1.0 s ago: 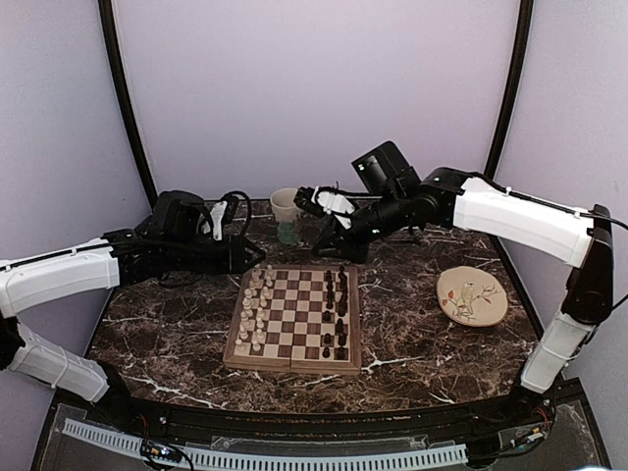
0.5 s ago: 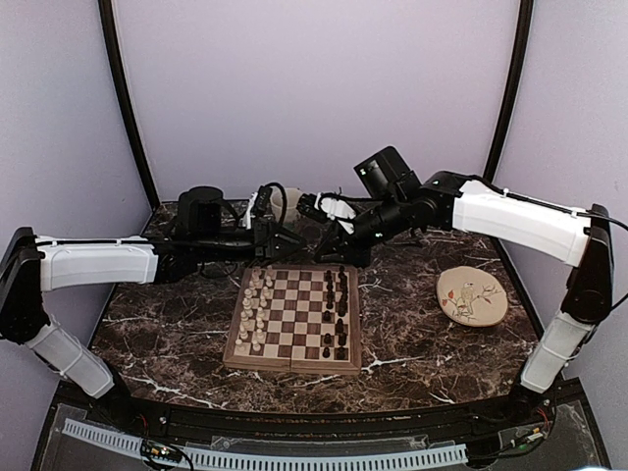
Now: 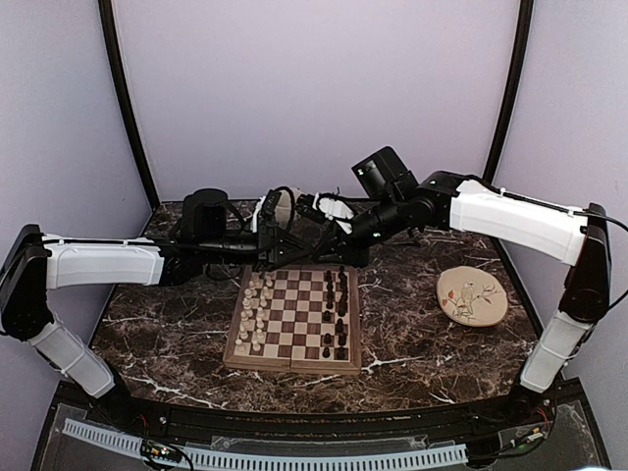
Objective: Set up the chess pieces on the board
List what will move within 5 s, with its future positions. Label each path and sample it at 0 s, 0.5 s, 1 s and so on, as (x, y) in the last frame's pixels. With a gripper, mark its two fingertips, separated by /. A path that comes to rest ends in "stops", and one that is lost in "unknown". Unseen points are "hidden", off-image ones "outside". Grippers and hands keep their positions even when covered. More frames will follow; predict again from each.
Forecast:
black chess pawn: (312, 257) (312, 254) (313, 260) (322, 303) (326, 316) (328, 322) stops
robot's left gripper: (308, 253)/(311, 250) (311, 255)/(312, 254) (309, 252)/(312, 253) (320, 299)/(322, 303) (326, 312)/(328, 316) (330, 319)/(332, 323) (329, 322)/(331, 326) (329, 323)/(331, 327) (327, 321)/(330, 328) (311, 267)/(316, 277) (226, 180)/(264, 201)
robot's right gripper: (314, 259)/(315, 254) (315, 263)/(317, 252) (387, 262)/(393, 249) (408, 260)/(415, 251) (407, 259)/(414, 250) (407, 259)/(414, 250) (407, 259)/(414, 250) (407, 259)/(414, 250) (407, 260)/(414, 250) (411, 222)/(418, 212) (435, 174)/(464, 159)

